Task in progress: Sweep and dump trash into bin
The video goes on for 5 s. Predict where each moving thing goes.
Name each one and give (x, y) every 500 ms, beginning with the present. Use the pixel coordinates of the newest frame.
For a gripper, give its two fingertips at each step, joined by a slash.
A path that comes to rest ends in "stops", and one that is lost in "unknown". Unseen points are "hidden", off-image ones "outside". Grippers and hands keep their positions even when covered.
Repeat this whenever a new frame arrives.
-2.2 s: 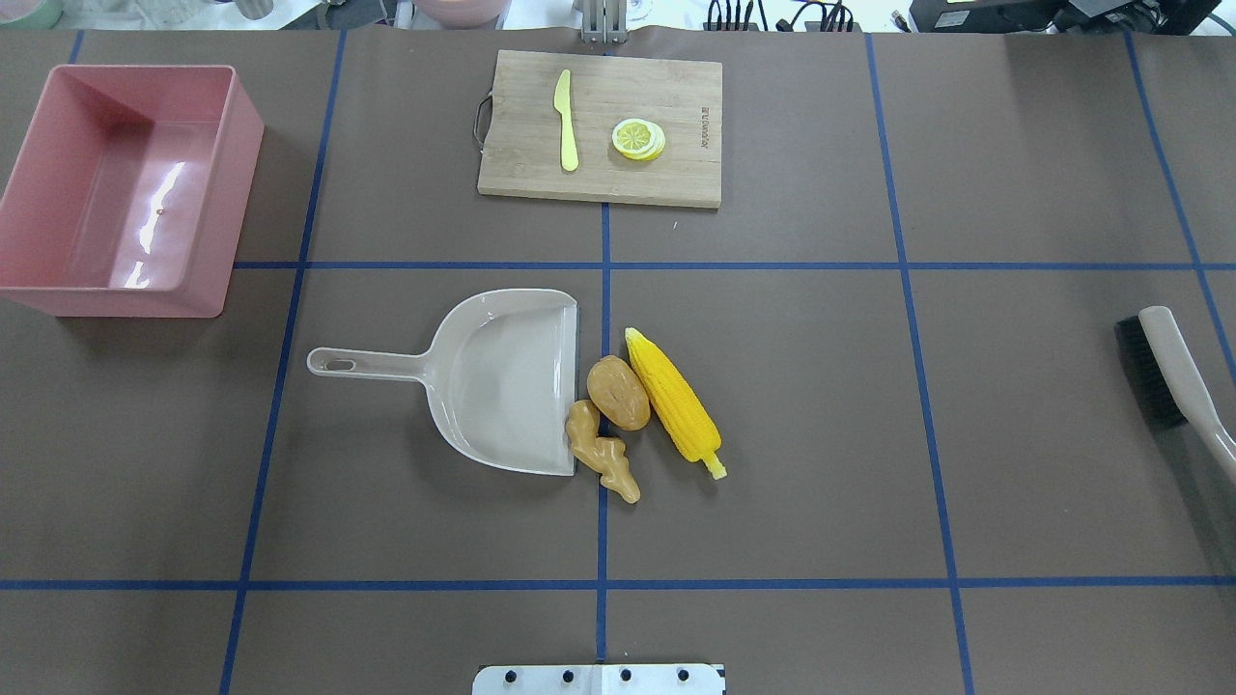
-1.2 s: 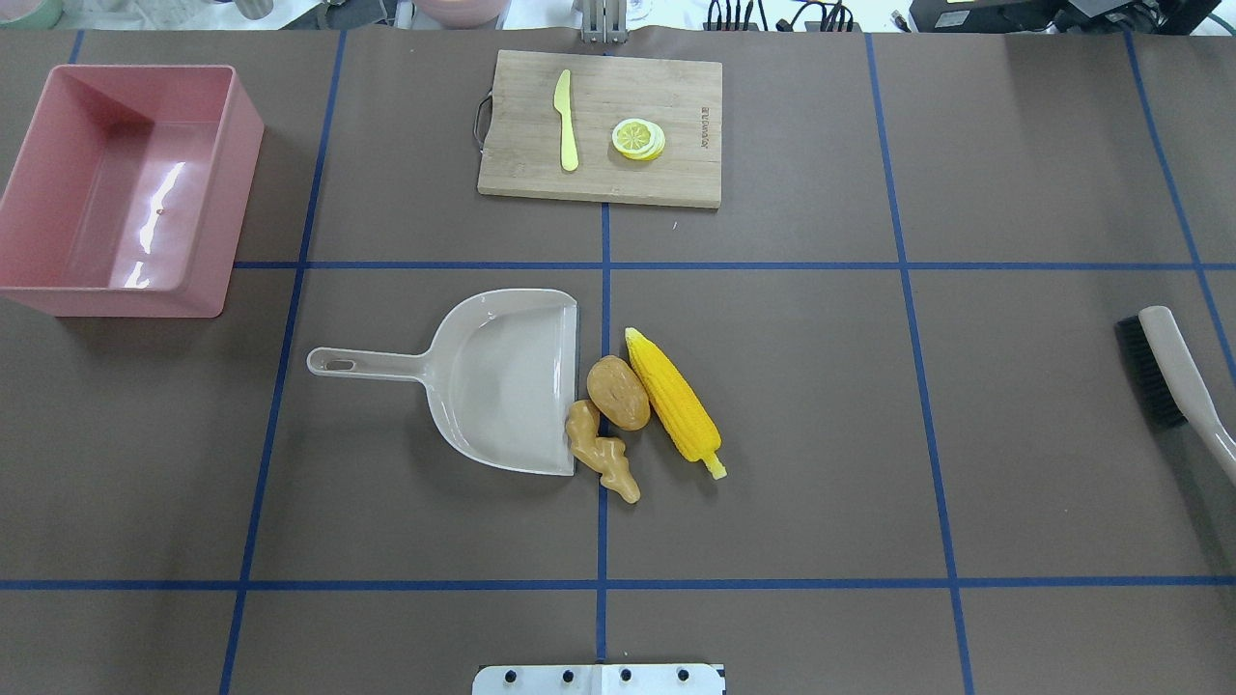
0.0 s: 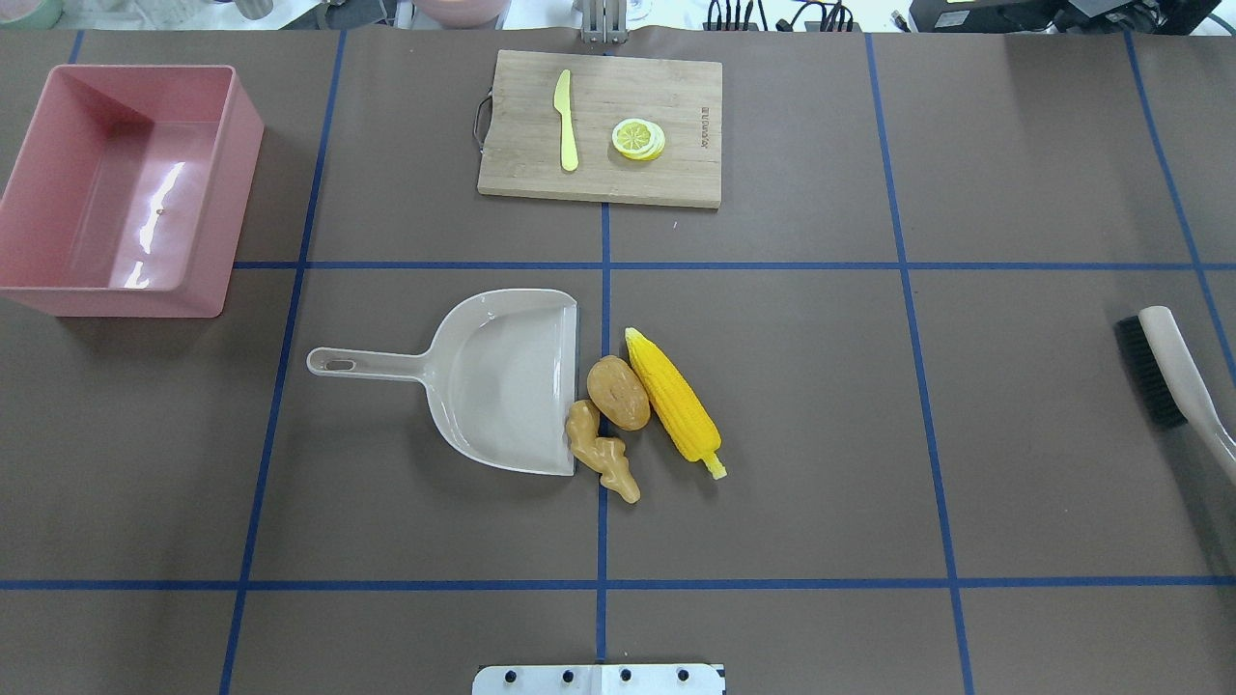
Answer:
white brush with black bristles: (1182, 392) (1182, 392) (1182, 392) (1182, 392) (1182, 392) (1182, 392) (1186, 392) (1182, 389) (1149, 385) (1079, 387) (976, 418)
robot's left gripper: outside outside outside/(24, 265) (159, 206)/(186, 266) (347, 250)/(357, 325) (384, 257)/(392, 336) (373, 301)/(364, 379) (363, 324)/(350, 400) (379, 324)/(372, 395) (410, 326)/(407, 396) (414, 333)/(411, 402)
robot's right gripper: outside (1207, 442)/outside (1219, 490)/outside (1215, 506)/outside (1206, 517)/outside (1205, 524)/outside (1221, 529)/outside (1214, 525)/(1234, 525) (1175, 509)/(1196, 508) (1080, 501)/(1102, 503) (963, 541)/(987, 544)

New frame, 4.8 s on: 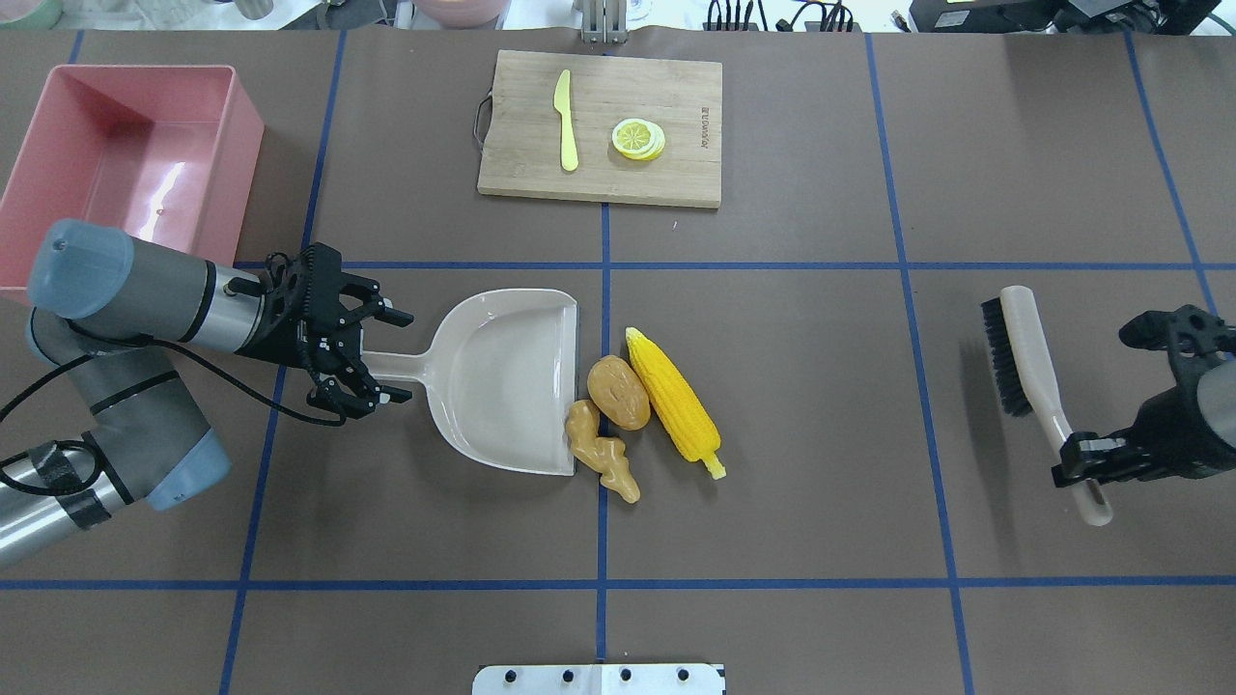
white brush with black bristles: (1037, 388) (881, 464) (796, 495) (769, 502) (717, 505) (656, 498) (616, 484) (573, 467) (564, 437) (580, 399) (695, 357)
yellow corn cob: (674, 402) (674, 402) (674, 402) (674, 402) (667, 400) (615, 393) (575, 380) (541, 373) (527, 373) stops
brown potato: (618, 392) (618, 392) (618, 392) (618, 392) (620, 385) (572, 361) (530, 358) (498, 357) stops
tan ginger root: (601, 452) (601, 452) (601, 452) (601, 452) (602, 450) (573, 445) (538, 437) (501, 430) (485, 427) stops
robot's left gripper: (414, 329)/(411, 398) (417, 341)/(414, 409) (425, 354)/(423, 422) (429, 355)/(430, 422) stops
robot's right gripper: (1004, 519)/(1027, 522) (877, 575)/(902, 578) (778, 596)/(805, 597) (725, 597)/(751, 597) (672, 590)/(696, 590) (635, 583)/(659, 584) (592, 567)/(616, 567) (545, 547)/(570, 547) (526, 524)/(551, 526) (545, 489)/(570, 491) (681, 452)/(707, 453)

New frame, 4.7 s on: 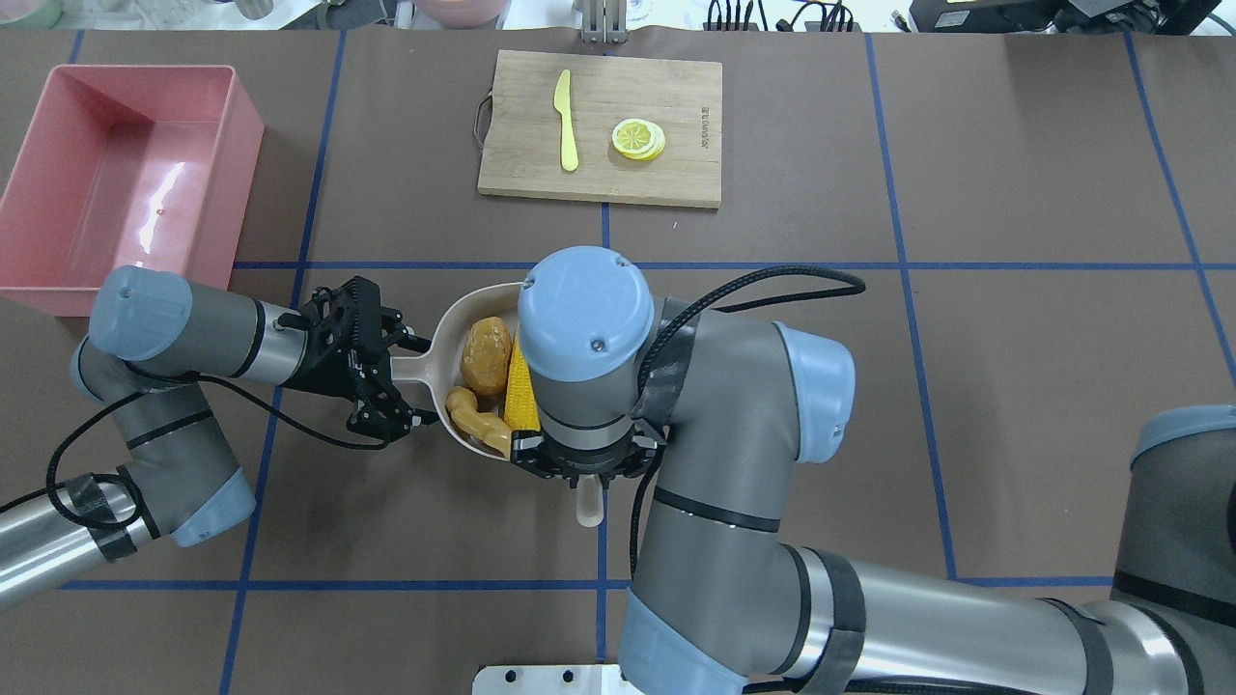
white dustpan: (481, 373) (489, 370) (496, 367) (494, 355) (487, 324) (463, 245) (436, 162) (408, 87) (338, 75) (207, 111) (129, 153)
white brush with black bristles: (585, 386) (750, 343) (916, 304) (1042, 317) (1123, 335) (1153, 352) (1170, 365) (1184, 378) (1188, 385) stops
yellow corn cob: (525, 373) (533, 368) (541, 363) (540, 351) (532, 318) (502, 231) (467, 137) (430, 50) (353, 27) (211, 60) (109, 111)
brown potato: (487, 355) (491, 354) (494, 353) (491, 341) (483, 310) (455, 235) (422, 156) (387, 82) (313, 70) (178, 113) (85, 166)
tan ginger root: (485, 427) (493, 426) (500, 425) (499, 412) (498, 380) (487, 296) (472, 206) (455, 120) (387, 85) (247, 94) (125, 126)
robot's left gripper: (433, 352)/(437, 419) (435, 355)/(438, 417) (443, 371)/(445, 403) (445, 375)/(446, 398) (435, 339)/(441, 362) (416, 265)/(428, 286) (389, 187)/(408, 204) (373, 138)/(396, 151) (320, 124)/(344, 132) (181, 169)/(202, 169) (108, 217)/(120, 204)
robot's right gripper: (576, 473)/(602, 474) (736, 434)/(762, 434) (919, 412)/(944, 412) (1059, 437)/(1085, 438) (1140, 456)/(1165, 457) (1185, 479)/(1206, 479) (1196, 491)/(1217, 492) (1208, 511)/(1229, 512) (1214, 517)/(1234, 519) (1213, 517)/(1234, 518) (1201, 512)/outside

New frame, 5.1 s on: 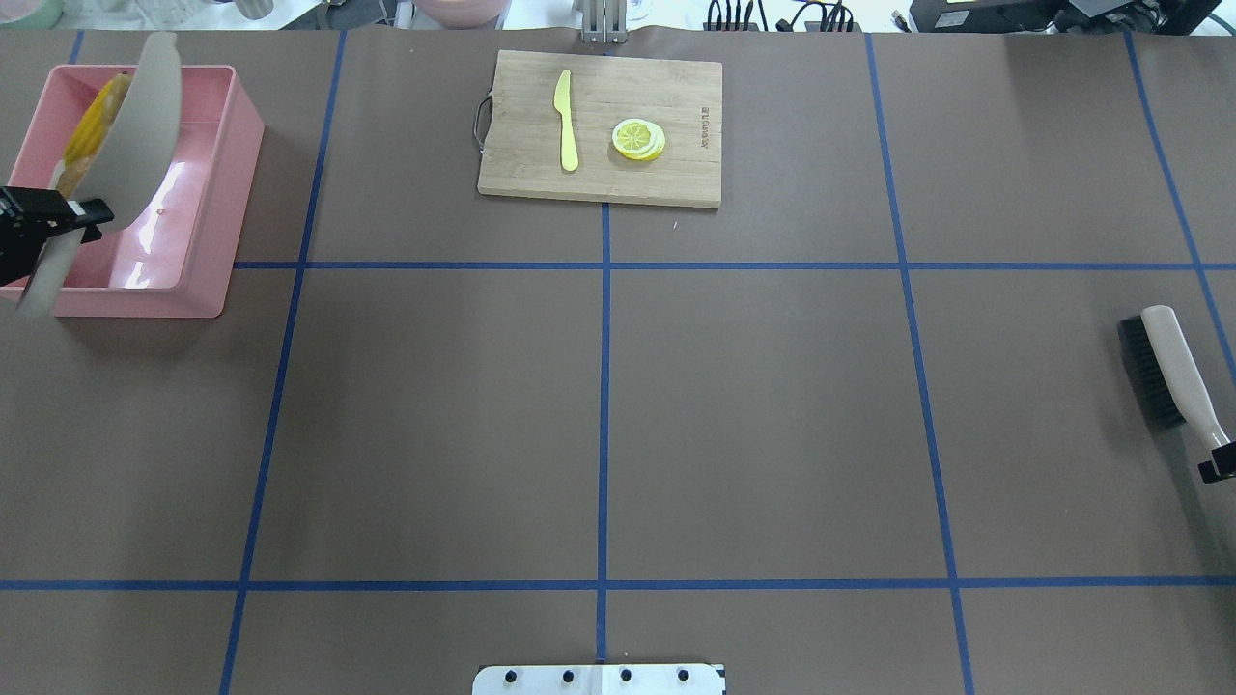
white dustpan: (120, 158) (92, 172) (96, 177) (104, 181) (130, 177) (157, 172) (205, 165) (309, 195) (394, 258) (423, 294) (443, 321)
yellow corn cob: (97, 120) (118, 155) (105, 176) (89, 196) stops
brown potato: (73, 174) hidden hidden (77, 276) (77, 276) (77, 276) (77, 276) (77, 276) hidden hidden hidden
tan ginger root: (108, 131) hidden hidden (166, 230) (166, 230) (166, 230) (166, 230) (166, 230) hidden (166, 230) (166, 230)
robot's left gripper: (104, 223)/(114, 207) (95, 232)/(95, 206) (112, 232)/(108, 202) (117, 230)/(114, 200) (128, 234)/(133, 211) (139, 225)/(152, 221) (176, 212)/(191, 228) (266, 234)/(276, 258) (348, 288)/(354, 312) (373, 317)/(378, 339) (400, 320)/(398, 346)
robot's right gripper: (1200, 510)/outside (1212, 470)/outside outside outside outside outside outside outside outside outside outside

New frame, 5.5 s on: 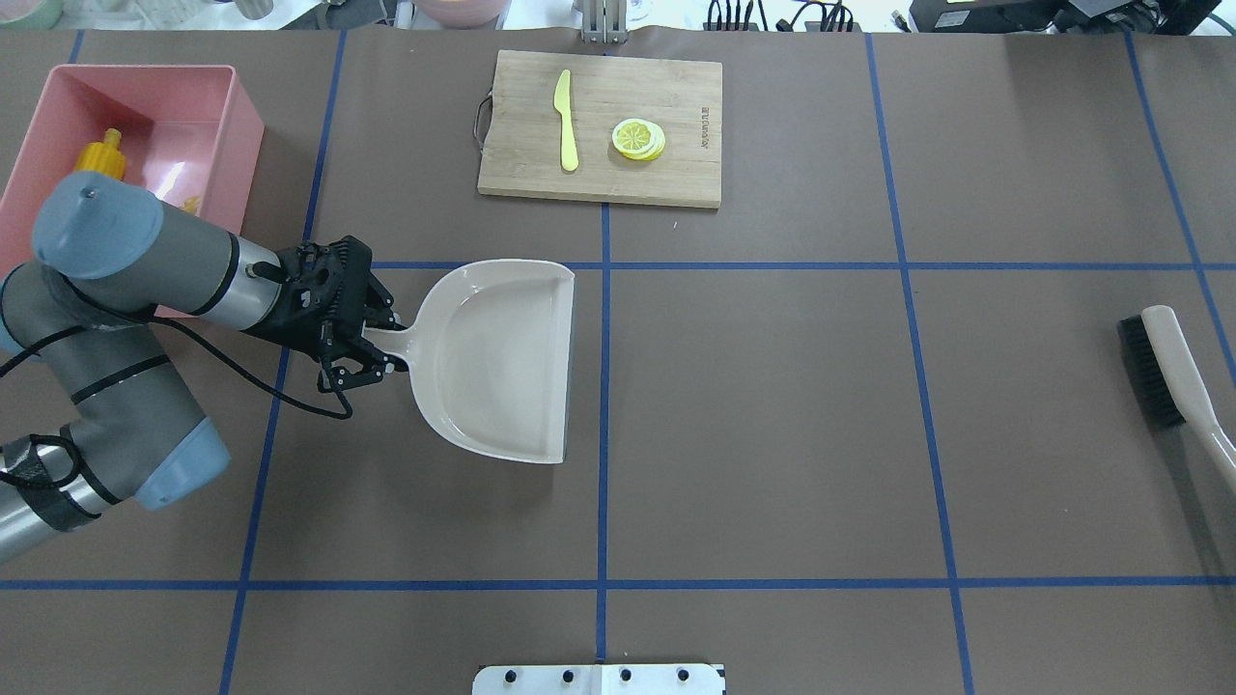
white dustpan: (465, 357) (471, 369) (476, 369) (481, 374) (484, 378) (487, 380) (493, 373) stops
robot's left gripper: (414, 340)/(410, 366) (418, 364)/(416, 389) (424, 362)/(422, 386) (432, 362)/(428, 387) (439, 368)/(434, 392) (438, 368)/(435, 392) (445, 363)/(442, 387) (450, 356)/(447, 380) (449, 356)/(446, 382) (446, 350)/(442, 388) (419, 331)/(411, 402)

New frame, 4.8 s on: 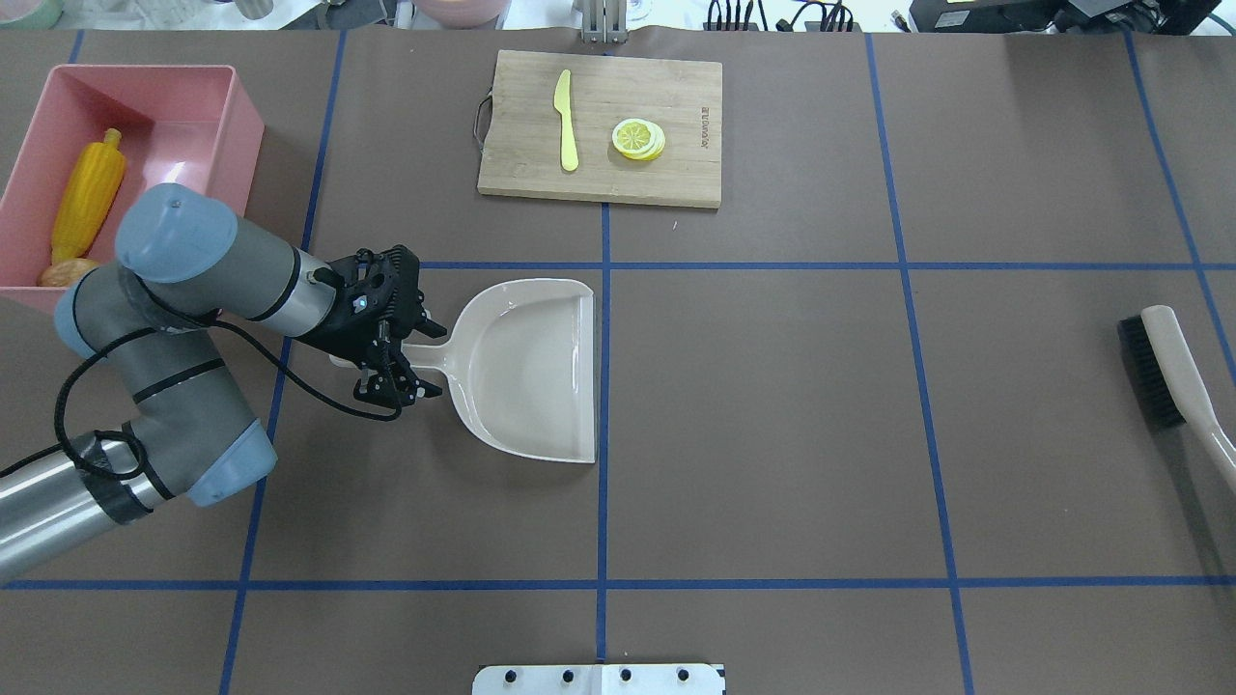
robot's left gripper: (438, 338)/(431, 396) (374, 300)/(372, 373) (255, 190)/(278, 262) (94, 165)/(137, 228) outside outside outside outside outside outside outside

